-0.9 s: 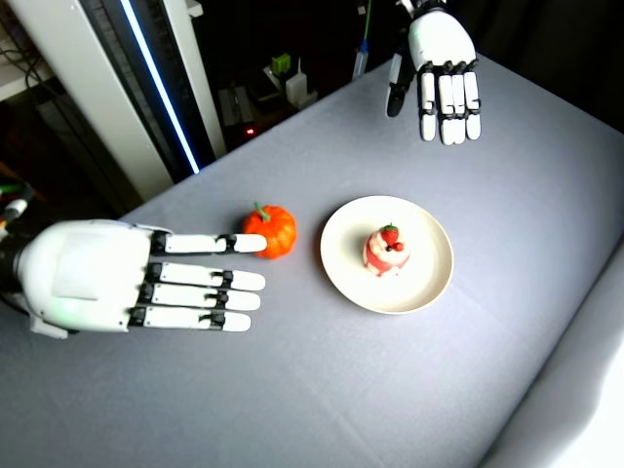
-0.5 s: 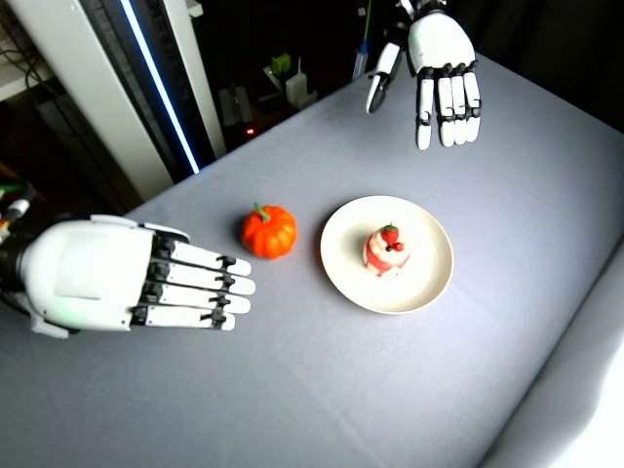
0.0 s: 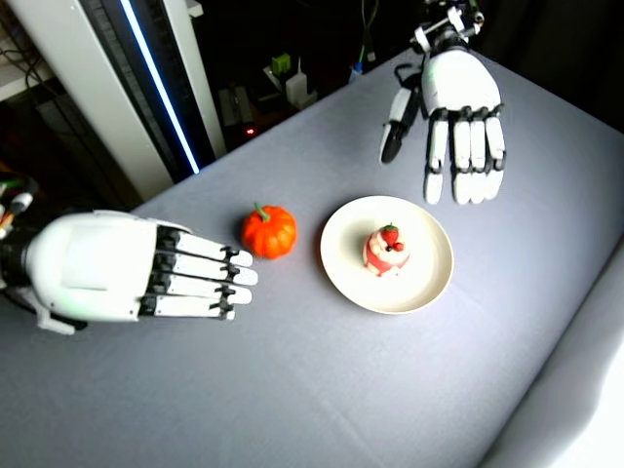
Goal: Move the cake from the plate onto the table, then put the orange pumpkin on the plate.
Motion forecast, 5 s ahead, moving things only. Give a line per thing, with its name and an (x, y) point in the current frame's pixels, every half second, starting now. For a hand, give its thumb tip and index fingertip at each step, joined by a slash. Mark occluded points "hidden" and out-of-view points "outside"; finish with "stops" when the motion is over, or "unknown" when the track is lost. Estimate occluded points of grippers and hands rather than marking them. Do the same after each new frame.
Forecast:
small strawberry cake: (386, 251) (386, 250) (385, 249) (384, 247) (410, 213) (431, 146) (418, 153) stops
left robot hand: (191, 237)/(251, 259) (198, 230)/(251, 246) (204, 225)/(258, 241) (210, 221)/(265, 236) (209, 222)/(262, 237) (212, 221)/(266, 233) (208, 222)/(263, 236) (209, 222)/(265, 235) (240, 211)/(293, 201) (251, 215)/(297, 210) (258, 216)/(304, 213)
right robot hand: (385, 161)/(432, 202) (371, 203)/(402, 258) (373, 214)/(397, 262) (376, 224)/(392, 267) (397, 202)/(422, 236) (416, 141)/(443, 166) (401, 143)/(430, 171) (392, 131)/(439, 160) (386, 110)/(455, 122) (391, 107)/(456, 116) (391, 107)/(454, 117)

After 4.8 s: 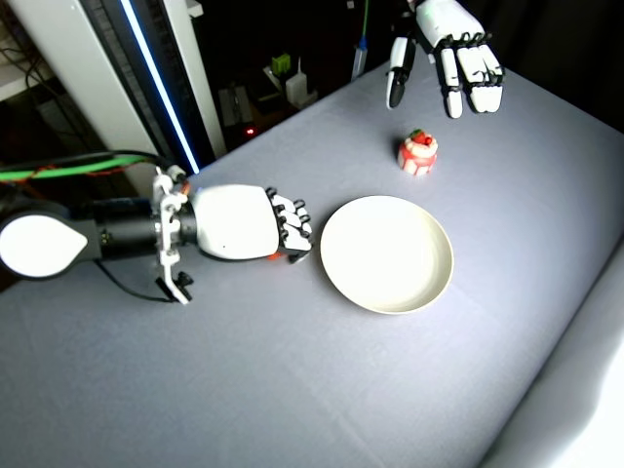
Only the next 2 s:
orange pumpkin: (270, 233) hidden hidden hidden (389, 248)
left robot hand: (253, 216)/(300, 213) (269, 214)/(314, 214) (306, 207)/(357, 199) (342, 200)/(401, 183) (378, 192)/(445, 167)
right robot hand: (392, 107)/(454, 117) (390, 106)/(453, 118) (390, 105)/(458, 114) (391, 104)/(463, 110) (391, 103)/(468, 105)

